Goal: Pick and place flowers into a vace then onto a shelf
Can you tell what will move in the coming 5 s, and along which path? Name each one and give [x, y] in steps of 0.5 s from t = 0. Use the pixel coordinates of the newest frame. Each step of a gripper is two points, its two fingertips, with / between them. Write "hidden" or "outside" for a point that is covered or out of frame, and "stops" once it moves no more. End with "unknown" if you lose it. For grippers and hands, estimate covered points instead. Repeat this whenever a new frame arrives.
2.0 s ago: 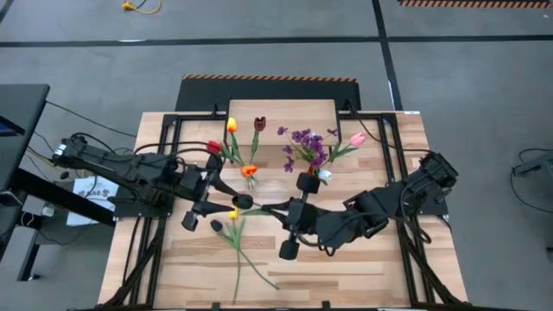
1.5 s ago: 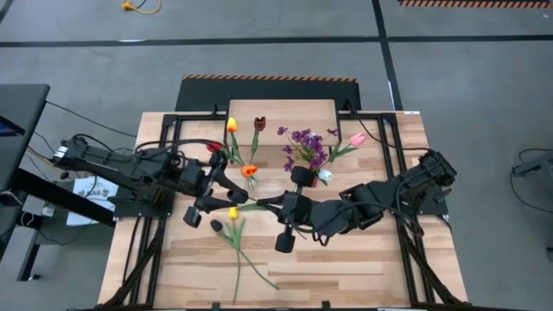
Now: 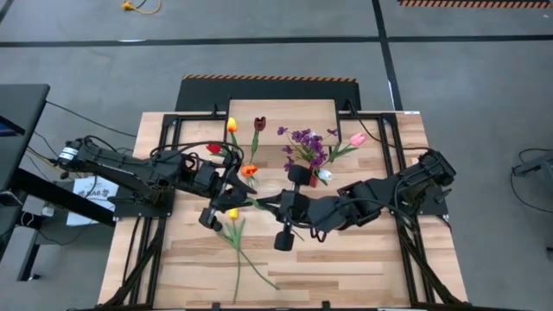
black tulip: [257, 208] [248, 186] [236, 163] [228, 146] [228, 144] [225, 143] [228, 146] [235, 149] [239, 152] [246, 157] [253, 154]
robot's left gripper: [257, 192]/[253, 203] [254, 195]/[254, 196] [238, 160]/[238, 160] [222, 135]/[222, 135] [224, 131]/[224, 131] [218, 130]/[218, 130] [221, 133]/[221, 133] [231, 135]/[231, 135] [237, 138]/[237, 139] [230, 140]/[233, 148] [215, 147]/[219, 158]
robot's right gripper: [257, 201]/[257, 201] [258, 206]/[260, 198] [266, 220]/[270, 205] [275, 230]/[277, 217] [278, 237]/[280, 224] [279, 237]/[281, 225] [279, 237]/[281, 225] [280, 238]/[282, 226] [283, 241]/[285, 230] [284, 242]/[285, 230] [290, 243]/[292, 231]

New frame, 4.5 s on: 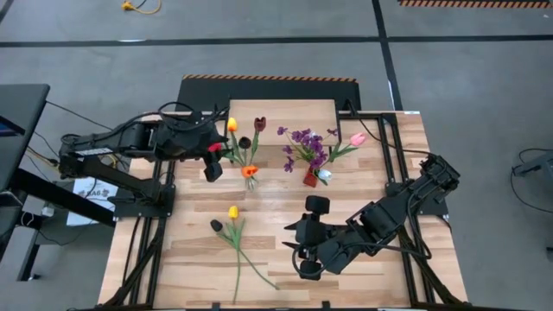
robot's left gripper: [230, 140]/[233, 148] [215, 147]/[219, 158] [207, 164]/[209, 177] [209, 201]/[208, 215] [203, 218]/[200, 232] [200, 222]/[196, 237] stops
robot's right gripper: [284, 242]/[285, 230] [290, 243]/[292, 231] [304, 279]/[303, 270] [287, 251]/[289, 244] [257, 241]/[260, 235] [232, 241]/[236, 236] [234, 234]/[239, 230] [234, 239]/[238, 234] [237, 234]/[240, 231] stops

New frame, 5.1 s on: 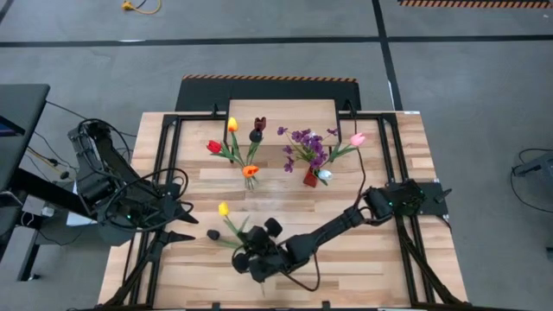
yellow tulip: [242, 239] [246, 244] [249, 249] [244, 250] [233, 244] [229, 236] [232, 236] [232, 224] stops
robot's left gripper: [199, 224]/[196, 238] [198, 228]/[193, 243] [194, 245]/[186, 259] [197, 240]/[189, 251] [211, 223]/[206, 235] [219, 222]/[213, 233] [222, 228]/[216, 239] [234, 220]/[230, 231] stops
robot's right gripper: [239, 233]/[239, 233] [246, 240]/[246, 240] [251, 250]/[251, 250] [247, 249]/[247, 249] [234, 247]/[234, 247] [233, 235]/[233, 235] [235, 233]/[235, 233] [235, 227]/[235, 227] [236, 224]/[236, 224] stops

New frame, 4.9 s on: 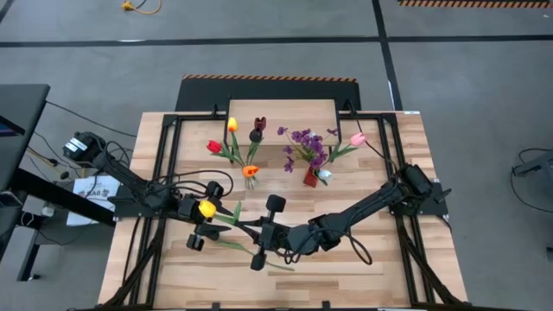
yellow tulip: [232, 221] [232, 221] [232, 223] [233, 224] [233, 223] [224, 199] [214, 176] [217, 160] [228, 151] [233, 155] [234, 160]
robot's left gripper: [235, 217]/[231, 228] [234, 222]/[233, 223] [234, 223]/[234, 223] [235, 224]/[235, 224] [235, 222]/[235, 222] [231, 211]/[231, 211] [210, 177]/[210, 177] [220, 154]/[220, 154] [227, 144]/[227, 145] [233, 150]/[233, 150] [233, 154]/[234, 155]
robot's right gripper: [236, 223]/[236, 223] [236, 223]/[236, 223] [235, 228]/[238, 219] [236, 241]/[240, 222] [243, 233]/[249, 217] [248, 241]/[252, 228] [250, 240]/[253, 229] [248, 234]/[251, 223] stops

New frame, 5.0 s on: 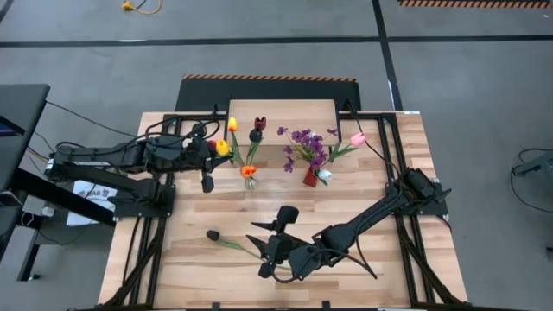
robot's left gripper: [233, 154]/[234, 155] [225, 150]/[227, 161] [208, 148]/[211, 160] [203, 154]/[206, 165] [208, 156]/[211, 168] [215, 160]/[218, 171] [211, 167]/[214, 178] [205, 177]/[206, 189] stops
robot's right gripper: [248, 234]/[252, 223] [247, 235]/[252, 222] [248, 236]/[252, 222] [248, 248]/[251, 234] [240, 248]/[241, 237] [236, 244]/[239, 233] [236, 252]/[239, 242] [240, 248]/[242, 239] [240, 245]/[242, 240] [236, 243]/[236, 243] [244, 251]/[244, 251]

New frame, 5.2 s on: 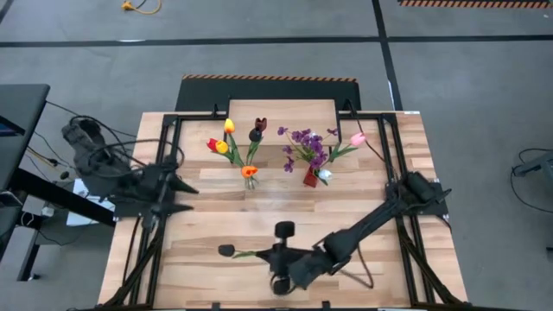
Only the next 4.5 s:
black tulip: [254, 254] [254, 252] [237, 249] [227, 245] [225, 241] [225, 241] [219, 232] [210, 217] [200, 178] [225, 161]
robot's left gripper: [201, 191]/[197, 205] [203, 222]/[197, 235] [208, 227]/[202, 240] [220, 232]/[215, 245] [228, 237]/[223, 251] [229, 238]/[226, 248] [226, 240]/[226, 240] [216, 219]/[216, 220] [205, 180]/[205, 180] [222, 158]/[222, 158]
robot's right gripper: [256, 252]/[256, 252] [264, 251]/[264, 251] [235, 256]/[235, 256] [229, 245]/[229, 245] [230, 242]/[230, 242] [230, 242]/[230, 242] [229, 249]/[231, 241] [232, 256]/[235, 240] [239, 268]/[238, 253] [239, 267]/[239, 254]

